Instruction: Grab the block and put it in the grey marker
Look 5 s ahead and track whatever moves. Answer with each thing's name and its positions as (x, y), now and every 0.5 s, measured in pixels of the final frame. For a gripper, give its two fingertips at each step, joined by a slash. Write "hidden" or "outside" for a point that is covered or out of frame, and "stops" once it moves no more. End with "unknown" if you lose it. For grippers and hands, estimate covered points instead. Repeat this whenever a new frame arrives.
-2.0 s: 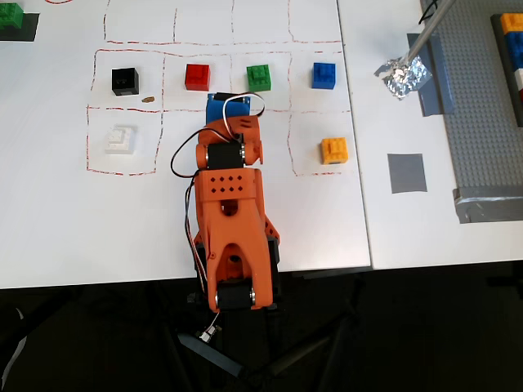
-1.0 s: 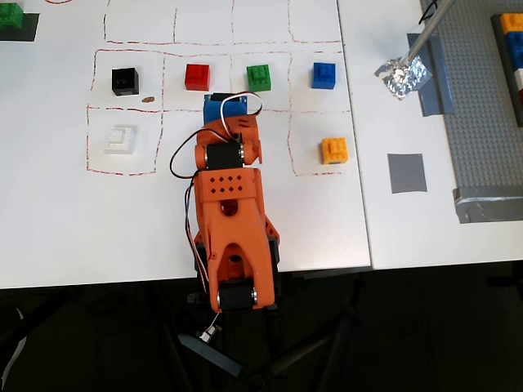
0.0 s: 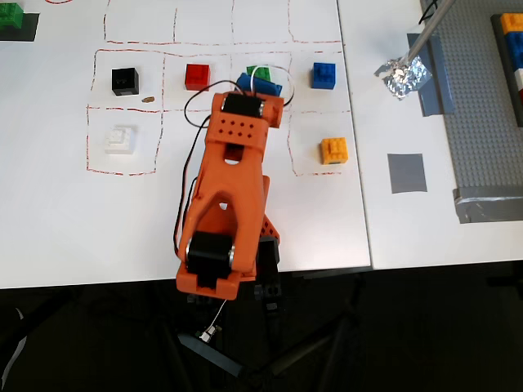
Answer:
blue block: (324, 76) (324, 76) (324, 76) (324, 76) (324, 76) (324, 76) (324, 76) (325, 74) (326, 70) (319, 87) (327, 79)
gripper: (259, 111)/(259, 111) (273, 82)/(273, 82) (288, 82)/(293, 80) (297, 67)/(323, 58) (309, 72)/(341, 63) (307, 86)/(343, 78) (310, 81)/(345, 75) (314, 74)/(334, 70) (317, 69)/(326, 67) (311, 77)/(320, 76) (313, 73)/(322, 67)

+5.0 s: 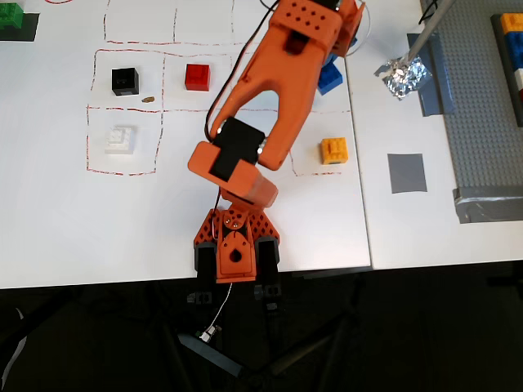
blue block: (327, 79) (359, 115) (392, 151) (412, 173) (414, 175) stops
gripper: (313, 73)/(322, 67) (384, 119)/(388, 109) (407, 171)/(407, 161) (400, 181)/(400, 171) (407, 184)/(405, 158) (377, 170)/(374, 126) (312, 111)/(314, 97) (270, 83)/(270, 83) (239, 89)/(239, 89) (231, 108)/(231, 108) (231, 107)/(231, 107)

